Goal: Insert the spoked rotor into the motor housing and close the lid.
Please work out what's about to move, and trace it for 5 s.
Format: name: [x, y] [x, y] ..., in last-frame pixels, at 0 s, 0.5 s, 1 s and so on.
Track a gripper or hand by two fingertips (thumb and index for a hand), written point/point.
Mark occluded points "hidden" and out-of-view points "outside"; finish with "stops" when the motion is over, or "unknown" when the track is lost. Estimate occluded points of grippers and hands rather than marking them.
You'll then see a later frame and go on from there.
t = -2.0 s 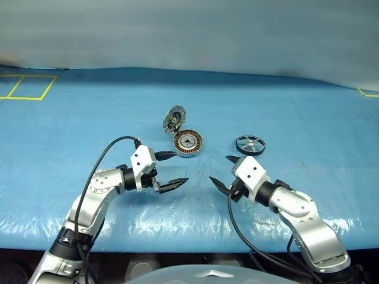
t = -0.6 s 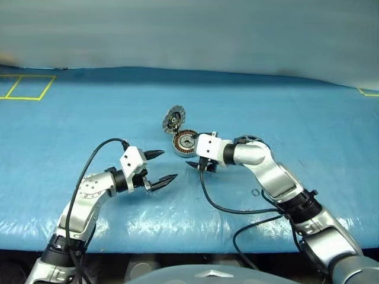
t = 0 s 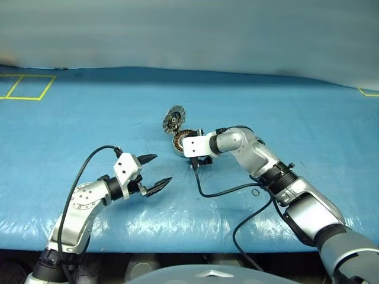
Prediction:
motor housing with copper coils: [187, 143] [187, 142] [187, 146] [187, 146] [188, 147] [196, 157] [206, 173] [200, 173] [199, 173] [202, 172] [205, 172]
round silver motor lid: [174, 120] [175, 122] [175, 121] [175, 121] [177, 122] [186, 131] [199, 144] [199, 144] [200, 144] [203, 144] [205, 143]
left gripper: [158, 156]/[172, 177] [161, 157]/[176, 179] [165, 154]/[180, 176] [166, 155]/[181, 177] [166, 155]/[181, 178] [167, 156]/[182, 179] [172, 158]/[185, 181] [173, 160]/[186, 183] [174, 161]/[187, 184] [184, 163]/[195, 189] [199, 166]/[208, 196]
right gripper: [187, 160]/[187, 135] [187, 156]/[188, 137] [187, 158]/[189, 138] [187, 158]/[190, 139] [188, 160]/[191, 140] [195, 170]/[196, 148] [201, 186]/[200, 161] [192, 186]/[197, 164] [188, 189]/[197, 165] [207, 186]/[220, 166] [234, 182]/[253, 172]

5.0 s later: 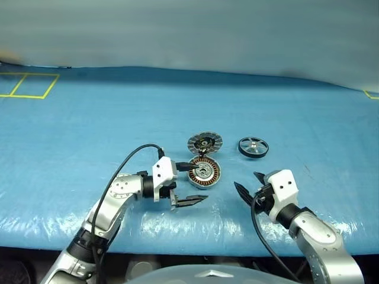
small metal ring: hidden [259, 196] [259, 196] [259, 196] [215, 170] [205, 169] [205, 169] [205, 169] stops
left gripper: [199, 166]/[208, 196] [208, 171]/[215, 202] [206, 172]/[213, 203] [203, 170]/[210, 201] [184, 157]/[194, 184] [179, 157]/[190, 182] [179, 158]/[190, 184] [181, 159]/[192, 185] [181, 160]/[192, 185] stops
right gripper: [234, 182]/[253, 172] [245, 195]/[266, 189] [249, 195]/[265, 191] [252, 194]/[260, 191] [211, 172]/[217, 166] [198, 171]/[204, 165] [199, 171]/[204, 166] [201, 171]/[205, 166] [201, 170]/[205, 166] [203, 169]/[208, 164] [205, 170]/[209, 164]

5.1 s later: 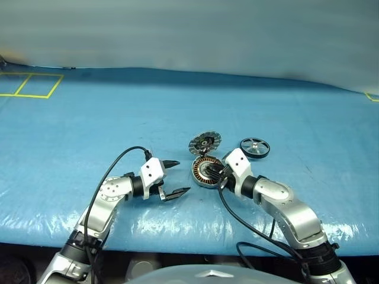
spoked rotor: [254, 148] [254, 148] [254, 148] [254, 148] [254, 148] [254, 148] [254, 148] [254, 148] [254, 148] [254, 141] [226, 131]
right gripper: [205, 170]/[210, 164] [203, 170]/[213, 160] [205, 163]/[208, 160] [201, 168]/[204, 166] [205, 162]/[207, 160] [218, 147]/[222, 145] [243, 136]/[254, 129] [244, 146]/[256, 137] [249, 149]/[261, 138] [246, 149]/[259, 137] [242, 150]/[256, 136]
human hand: outside outside outside outside outside outside outside outside [353, 176]/[346, 167] [274, 136]/[268, 128] [237, 127]/[231, 120]

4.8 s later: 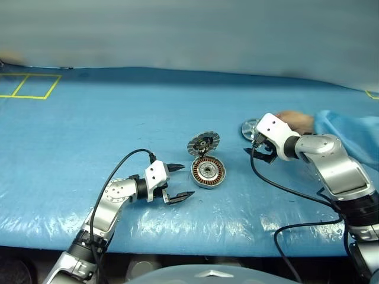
spoked rotor: [253, 130] [184, 132] [178, 143] [171, 155] [165, 164] [166, 164] [163, 165] [162, 165] [169, 169] [191, 168] [205, 167]
left gripper: [185, 166]/[195, 192] [185, 165]/[195, 191] [179, 157]/[184, 183] [174, 149]/[173, 176] [169, 148]/[161, 175] [170, 153]/[164, 174] [168, 158]/[160, 174] [166, 160]/[159, 172] [171, 162]/[165, 176] [191, 160]/[187, 177] [204, 159]/[201, 177]
right gripper: [243, 149]/[257, 135] [239, 153]/[255, 137] [227, 165]/[242, 148] [215, 178]/[229, 158] [205, 188]/[220, 166] [208, 185]/[223, 165] [210, 183]/[225, 164] [211, 183]/[227, 164] [210, 184]/[228, 166] [216, 184]/[234, 168] [218, 184]/[237, 168]
human hand: [265, 128]/[259, 120] [195, 126]/[188, 120] outside outside outside outside outside outside outside outside outside

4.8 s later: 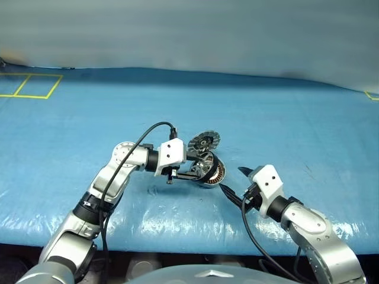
round silver motor lid: [204, 144] [204, 144] [204, 144] [204, 144] [204, 144] [204, 144] [204, 144] [204, 144] [204, 144] [205, 146] [209, 154]
left gripper: [203, 159]/[200, 177] [204, 158]/[201, 176] [206, 157]/[203, 175] [208, 155]/[205, 175] [210, 149]/[210, 177] [197, 146]/[201, 172] [184, 144]/[192, 167] [174, 130]/[186, 148] [182, 117]/[190, 126] [203, 131]/[204, 133] [213, 148]/[213, 150]
right gripper: [219, 183]/[237, 167] [218, 185]/[237, 169] [218, 186]/[237, 171] [217, 187]/[237, 172] [219, 186]/[237, 171] [214, 177]/[226, 167] [209, 168]/[215, 163] [203, 166]/[205, 164] [210, 175]/[212, 173] [228, 185]/[229, 183] [235, 184]/[237, 182]

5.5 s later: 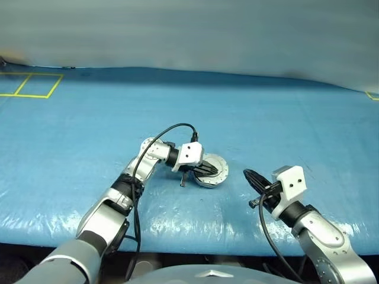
left gripper: [218, 170]/[217, 173] [216, 173]/[215, 176] [206, 147]/[206, 149] [193, 152]/[193, 154] [185, 160]/[185, 163] [187, 161]/[187, 163] [189, 162]/[189, 165] [191, 164]/[191, 166] stops
right gripper: [243, 171]/[246, 169] [234, 174]/[236, 172] [226, 167]/[228, 164] [211, 170]/[221, 160] [199, 174]/[214, 158] [199, 173]/[212, 158] [200, 173]/[214, 159] stops

